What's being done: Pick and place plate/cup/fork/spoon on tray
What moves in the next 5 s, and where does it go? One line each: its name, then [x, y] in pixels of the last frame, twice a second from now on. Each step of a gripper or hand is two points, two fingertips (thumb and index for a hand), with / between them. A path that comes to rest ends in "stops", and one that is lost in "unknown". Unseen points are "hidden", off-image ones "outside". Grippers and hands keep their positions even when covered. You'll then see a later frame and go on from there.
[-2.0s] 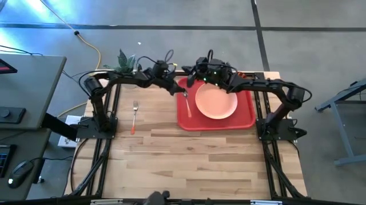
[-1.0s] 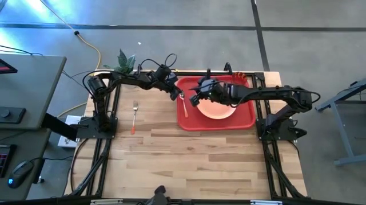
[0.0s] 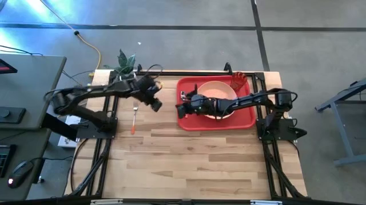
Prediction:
fork with orange handle: [134, 117] [134, 117] [135, 115] [135, 109] [133, 117] [132, 121] [132, 122] [137, 123] [153, 123] [158, 120] [163, 116]
robot's left gripper: [160, 104]/[161, 106] [139, 106]/[142, 106] [131, 99]/[135, 99] [137, 103]/[140, 103] [134, 105]/[137, 105] [133, 114]/[136, 114] [131, 124]/[133, 125] [134, 125]/[134, 125] [157, 125]/[157, 125] [164, 125]/[164, 125] [167, 118]/[167, 119]
robot's right gripper: [175, 106]/[176, 105] [168, 120]/[170, 117] [170, 128]/[173, 126] [170, 126]/[173, 124] [170, 123]/[172, 121] [171, 126]/[173, 124] [171, 127]/[174, 124] [171, 128]/[174, 126] [172, 131]/[175, 129] [174, 125]/[177, 122] [175, 115]/[178, 111]

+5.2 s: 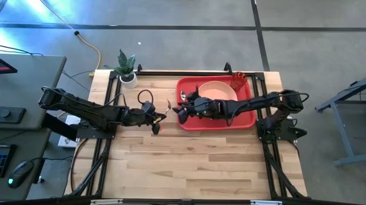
fork with orange handle: [165, 115] [171, 112] [177, 108] [182, 105] [187, 105] [191, 105] [194, 105] [192, 104] [191, 99] [191, 101] [191, 105]
robot's left gripper: [166, 116]/[166, 116] [168, 113]/[168, 113] [171, 114]/[171, 114] [176, 114]/[176, 114] [176, 111]/[177, 114] [173, 96]/[175, 98] [170, 89]/[172, 91] [167, 77]/[169, 78] [169, 71]/[171, 73] [168, 71]/[170, 72] [160, 61]/[162, 62]
robot's right gripper: [173, 109]/[178, 105] [171, 105]/[175, 99] [172, 100]/[176, 96] [176, 99]/[176, 99] [179, 98]/[179, 98] [184, 94]/[184, 94] [188, 89]/[188, 89] [184, 90]/[184, 90] [185, 85]/[185, 85] [185, 87]/[185, 87] [185, 87]/[186, 83]

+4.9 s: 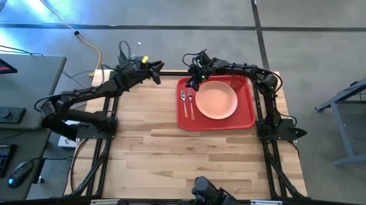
robot's left gripper: [163, 62]/[164, 64] [143, 56]/[145, 58] [151, 62]/[152, 64] [147, 54]/[147, 55] [155, 70]/[155, 70] [163, 90]/[163, 90] [158, 105]/[158, 105] [150, 110]/[150, 110] [146, 112]/[146, 112] [145, 123]/[145, 123] [145, 120]/[145, 120]
robot's right gripper: [185, 87]/[186, 84] [181, 74]/[182, 71] [190, 76]/[190, 76] [217, 79]/[217, 79] [230, 107]/[230, 107] [232, 107]/[232, 107] [240, 121]/[240, 121] [238, 120]/[238, 120] [235, 125]/[235, 125] [232, 122]/[232, 122] [231, 123]/[231, 123]

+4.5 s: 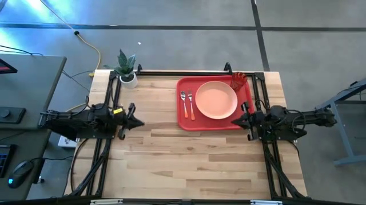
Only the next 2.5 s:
human hand: outside outside [6, 192]/[19, 190] [3, 181]/[23, 173] [2, 174]/[24, 162] [3, 177]/[22, 163]

